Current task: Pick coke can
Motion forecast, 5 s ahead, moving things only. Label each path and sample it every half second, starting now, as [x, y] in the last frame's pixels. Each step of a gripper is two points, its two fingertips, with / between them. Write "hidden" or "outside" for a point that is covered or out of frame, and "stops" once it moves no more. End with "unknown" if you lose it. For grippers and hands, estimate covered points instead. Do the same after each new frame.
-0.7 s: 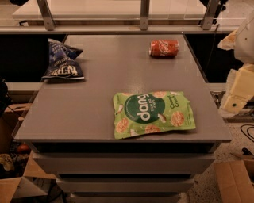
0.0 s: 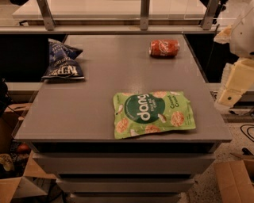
robot gripper: [221, 108]/[215, 40] [208, 87]/[203, 22] [197, 70]/[192, 10] [187, 61]/[179, 10] [181, 58]/[175, 10] [177, 59]/[174, 10] [170, 58]/[169, 10] [164, 59]/[164, 12] [159, 61]/[161, 17] [157, 62]/[159, 20] [157, 64]/[158, 24]

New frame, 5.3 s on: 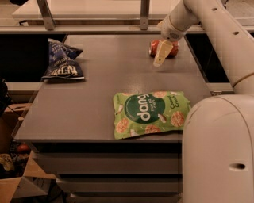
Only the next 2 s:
robot gripper: [157, 65]/[158, 26] [157, 63]/[157, 34] [157, 61]/[157, 42] [158, 59]/[158, 42] [159, 58]/[158, 42]

